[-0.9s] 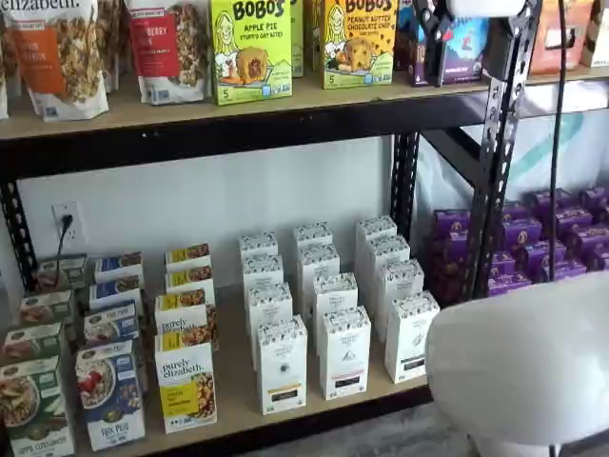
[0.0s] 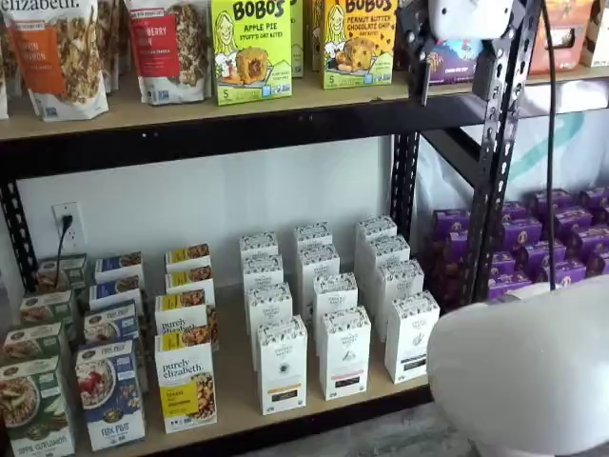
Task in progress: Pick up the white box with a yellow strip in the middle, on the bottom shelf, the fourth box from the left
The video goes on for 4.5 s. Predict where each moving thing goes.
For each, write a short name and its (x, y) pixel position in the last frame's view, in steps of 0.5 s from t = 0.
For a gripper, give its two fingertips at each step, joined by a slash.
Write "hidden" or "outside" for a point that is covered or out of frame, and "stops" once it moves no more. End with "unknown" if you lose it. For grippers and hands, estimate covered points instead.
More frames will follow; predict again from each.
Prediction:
gripper: (419, 97)/(478, 93) (389, 139)/(446, 134) (362, 174)/(417, 167) (336, 214)/(388, 207) (320, 242)/(369, 234) (303, 265)/(350, 258) (290, 283)/(335, 276) (287, 299)/(331, 291) (284, 312)/(326, 303) (277, 320)/(317, 310)

